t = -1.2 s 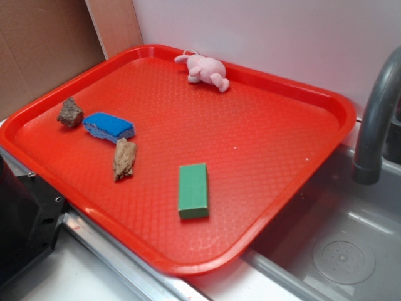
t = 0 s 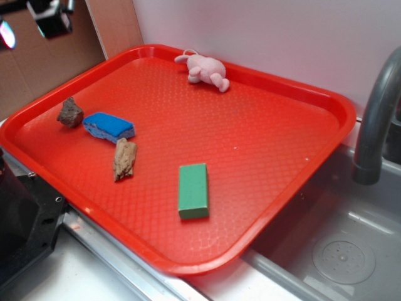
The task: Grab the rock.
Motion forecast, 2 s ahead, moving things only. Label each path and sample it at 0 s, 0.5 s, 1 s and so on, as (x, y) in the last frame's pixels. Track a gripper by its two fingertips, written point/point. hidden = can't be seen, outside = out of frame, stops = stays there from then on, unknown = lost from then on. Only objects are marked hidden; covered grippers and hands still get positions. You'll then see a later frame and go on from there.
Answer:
brown rock: (70, 114) (70, 114) (67, 105) (61, 84) (54, 63)
robot's right gripper: (10, 47)/(56, 35) (24, 93)/(68, 72) (56, 118)/(98, 105) (65, 122)/(99, 115) (50, 71)/(83, 66)

